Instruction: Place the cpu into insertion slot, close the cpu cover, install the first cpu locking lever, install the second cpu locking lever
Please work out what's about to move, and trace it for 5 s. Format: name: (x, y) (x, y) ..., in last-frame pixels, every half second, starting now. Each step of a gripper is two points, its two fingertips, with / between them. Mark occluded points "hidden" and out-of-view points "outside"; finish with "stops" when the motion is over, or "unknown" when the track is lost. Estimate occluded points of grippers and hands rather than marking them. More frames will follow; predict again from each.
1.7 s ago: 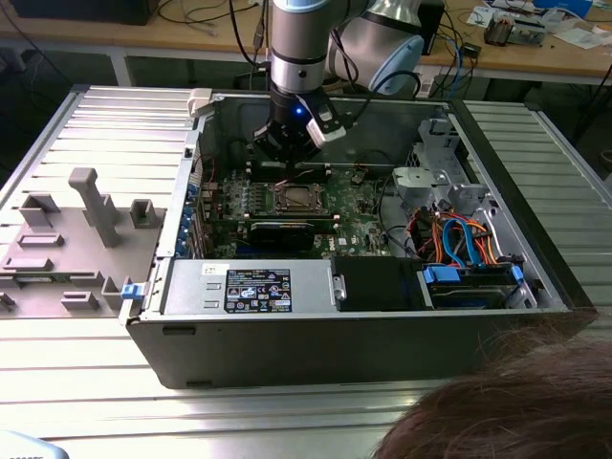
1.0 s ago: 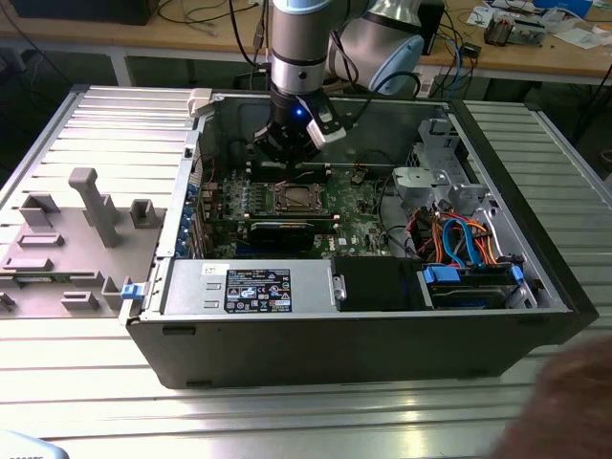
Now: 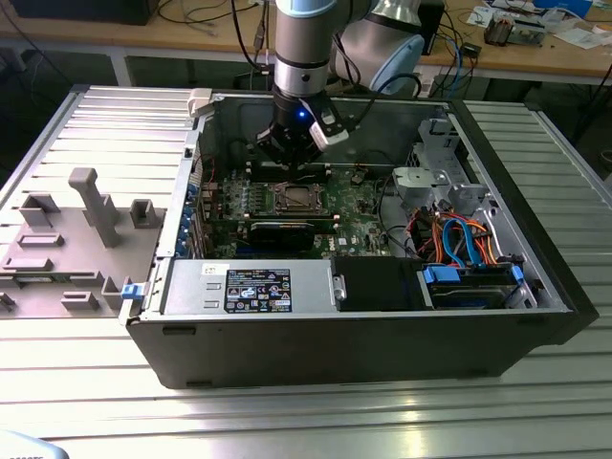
gripper: (292, 179)/(292, 179) (296, 180)/(296, 180) (300, 181)/(300, 181) (302, 182)/(302, 182) (305, 182)/(304, 182) (305, 181)/(305, 181) (305, 180)/(305, 180) (305, 182)/(305, 182) stops

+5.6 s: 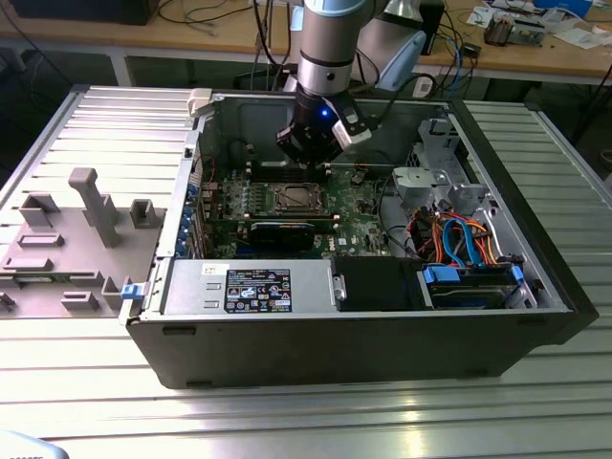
gripper: (308, 178)/(308, 178) (309, 177)/(308, 177) (309, 183)/(309, 183) (310, 188)/(310, 188) (311, 186)/(310, 186) (311, 178)/(311, 178) (312, 172)/(312, 172) (313, 167)/(312, 167) (313, 165)/(313, 165) stops

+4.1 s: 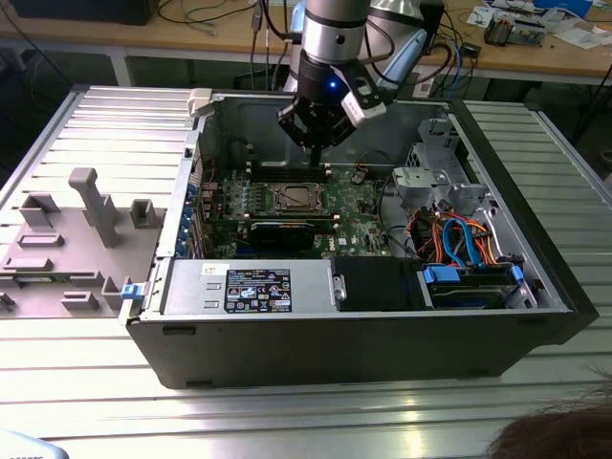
gripper: (313, 164)/(313, 164) (313, 163)/(313, 163) (313, 161)/(313, 161) (314, 156)/(314, 156) (314, 156)/(314, 156) stops

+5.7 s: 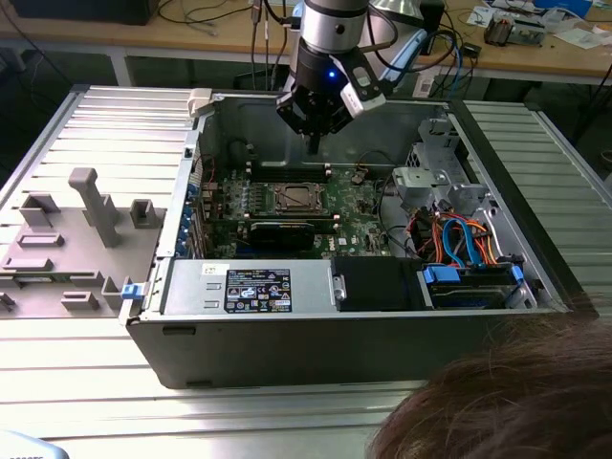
gripper: (312, 151)/(311, 151) (312, 150)/(311, 150) (312, 149)/(311, 149) (312, 149)/(311, 149) (311, 147)/(311, 147) (311, 145)/(311, 145) (310, 143)/(310, 143) (310, 142)/(310, 142) (310, 140)/(310, 140) stops

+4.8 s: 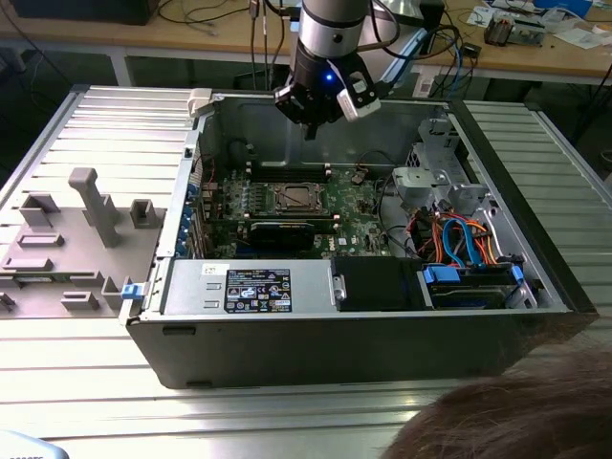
gripper: (309, 136)/(309, 136) (309, 135)/(309, 135) (309, 133)/(309, 133) (309, 131)/(309, 131) (309, 129)/(309, 130) (309, 128)/(309, 128) stops

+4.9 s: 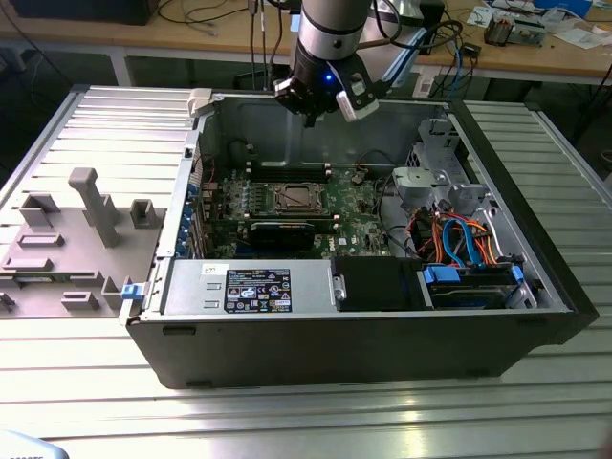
gripper: (308, 124)/(308, 124) (309, 125)/(308, 125) (309, 139)/(309, 139) (310, 151)/(310, 151) (311, 159)/(311, 159) (311, 165)/(311, 165) stops

